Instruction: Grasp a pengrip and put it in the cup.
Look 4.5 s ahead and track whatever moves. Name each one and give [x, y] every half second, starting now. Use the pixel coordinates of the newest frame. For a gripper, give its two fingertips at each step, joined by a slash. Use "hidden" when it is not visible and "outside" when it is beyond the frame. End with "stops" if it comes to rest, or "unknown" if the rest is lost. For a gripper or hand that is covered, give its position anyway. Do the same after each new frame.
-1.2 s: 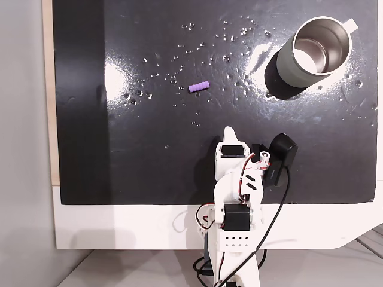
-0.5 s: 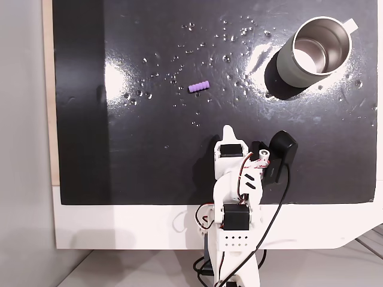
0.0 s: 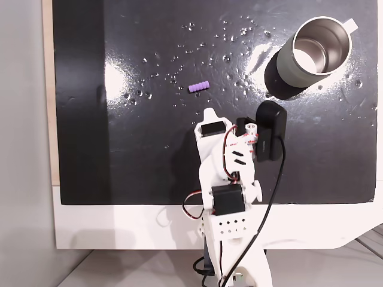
purple pen grip: [199, 87] hidden hidden hidden hidden hidden hidden [304, 59] [327, 48] [320, 50]
gripper: [212, 115]/[212, 115] [204, 95]/[204, 95] [203, 92]/[203, 73] [204, 95]/[204, 76] [200, 95]/[200, 92] [202, 89]/[202, 88] [243, 73]/[243, 72] [310, 65]/[310, 64] [327, 53]/[328, 52] [330, 53]/[332, 46]

